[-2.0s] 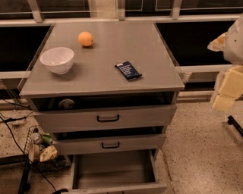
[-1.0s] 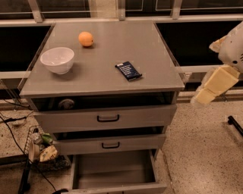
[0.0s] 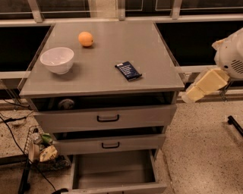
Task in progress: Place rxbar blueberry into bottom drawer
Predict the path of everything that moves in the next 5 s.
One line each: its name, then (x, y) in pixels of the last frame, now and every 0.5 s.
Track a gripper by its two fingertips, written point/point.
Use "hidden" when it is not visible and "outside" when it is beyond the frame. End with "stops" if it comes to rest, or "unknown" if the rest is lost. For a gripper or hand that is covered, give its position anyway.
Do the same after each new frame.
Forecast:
robot gripper with cream fingers: (184, 99)/(213, 45) (176, 98)/(205, 51) (162, 97)/(193, 57) (160, 95)/(191, 58) (151, 91)/(185, 61) (144, 85)/(177, 59) (140, 78)/(171, 56) (138, 77)/(169, 57) (136, 76)/(167, 57) (130, 76)/(160, 58) (125, 77)/(155, 59)

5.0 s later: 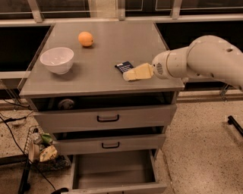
dark blue rxbar blueberry: (128, 71) (128, 71) (128, 71) (128, 71) (128, 71) (128, 71) (128, 70) (127, 69) (126, 64) stops
robot gripper with cream fingers: (125, 77)/(155, 59) (121, 77)/(152, 59) (117, 79)/(146, 61) (113, 80)/(141, 62) (113, 78)/(139, 62) (116, 76)/(138, 63) (118, 74)/(135, 64) (122, 69)/(133, 63) (122, 64)/(132, 58) (123, 65)/(133, 58) (124, 65)/(134, 58)

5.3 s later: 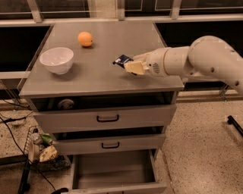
dark blue rxbar blueberry: (127, 65) (129, 70) (128, 76) (128, 83) (134, 99) (138, 116) (139, 122) (137, 131) (136, 139) (135, 149) (134, 151)
robot gripper with cream fingers: (125, 66)/(134, 58) (127, 73)/(134, 63) (126, 79)/(132, 68) (126, 88)/(131, 75) (132, 105)/(136, 91) (136, 122)/(139, 108) (137, 128)/(140, 114) (135, 137)/(138, 123) (133, 145)/(136, 132) (133, 154)/(135, 141) (133, 156)/(134, 143)

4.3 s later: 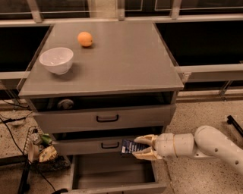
dark blue rxbar blueberry: (135, 148) (135, 150) (133, 153) (131, 157) (130, 160) (129, 162) (128, 166) (129, 168) (128, 169) stops
robot gripper with cream fingers: (133, 153)/(135, 141) (133, 156)/(134, 142) (131, 159)/(132, 146) (129, 163)/(130, 150) (129, 166)/(129, 153) (128, 168)/(128, 156) (127, 171)/(127, 159) (128, 173)/(128, 162) (128, 174)/(128, 163) (127, 175)/(127, 164) (126, 175)/(126, 165)

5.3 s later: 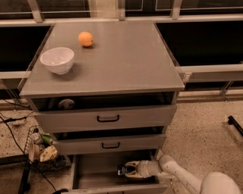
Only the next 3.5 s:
dark blue rxbar blueberry: (126, 170) (125, 169) (124, 169) (123, 168) stops
robot gripper with cream fingers: (125, 175)/(125, 164) (124, 174)/(124, 164) (123, 173)/(123, 163) (122, 173)/(122, 163) (121, 172)/(121, 163) (120, 172)/(121, 163) (121, 172)/(121, 163) (121, 175)/(121, 162)

